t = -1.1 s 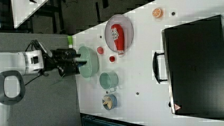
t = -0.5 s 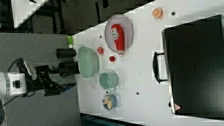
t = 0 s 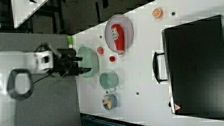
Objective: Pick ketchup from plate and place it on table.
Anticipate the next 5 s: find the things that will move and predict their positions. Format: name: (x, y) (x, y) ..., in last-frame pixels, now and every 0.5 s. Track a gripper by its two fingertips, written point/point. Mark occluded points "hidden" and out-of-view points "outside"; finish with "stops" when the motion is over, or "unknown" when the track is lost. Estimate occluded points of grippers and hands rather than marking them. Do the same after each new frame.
red ketchup bottle: (118, 38) (118, 38) (118, 38) (118, 38) (118, 38) (118, 36) (118, 35) (116, 36) (113, 41) (108, 48) (108, 55)
robot gripper: (82, 59)/(91, 69) (96, 56)/(102, 61) (108, 52)/(112, 53) (114, 45)/(118, 46) (119, 42)/(124, 43) (121, 41)/(125, 41) (120, 40)/(124, 40) (117, 41)/(120, 41) (112, 47)/(115, 47) (107, 55)/(110, 56) (106, 63)/(109, 64)

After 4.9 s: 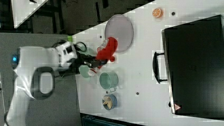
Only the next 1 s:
red ketchup bottle: (105, 54) (117, 61) (129, 68)
robot gripper: (104, 61)/(107, 62) (115, 69)/(118, 70) (125, 76)/(129, 77)

